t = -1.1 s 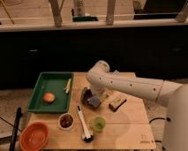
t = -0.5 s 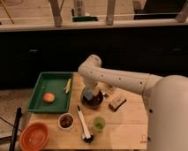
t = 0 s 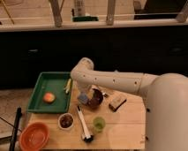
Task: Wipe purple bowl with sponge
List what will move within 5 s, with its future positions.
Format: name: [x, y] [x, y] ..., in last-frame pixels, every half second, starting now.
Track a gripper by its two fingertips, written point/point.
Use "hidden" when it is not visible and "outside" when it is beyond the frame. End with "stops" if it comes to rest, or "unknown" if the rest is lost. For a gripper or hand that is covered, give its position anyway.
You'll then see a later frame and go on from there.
blue-grey sponge: [83, 98] [89, 101] [93, 98] [90, 94] [84, 98] [88, 96] [92, 94] stops
robot's right gripper: [84, 96]/[83, 95] [91, 100]/[90, 100] [96, 95]/[95, 94] [90, 90]/[89, 90] [85, 95]/[84, 95] [94, 98]/[93, 98] [98, 93]/[97, 92] [92, 92]/[91, 91] [92, 93]/[91, 92] [93, 93]/[92, 92] [93, 93]/[92, 92]

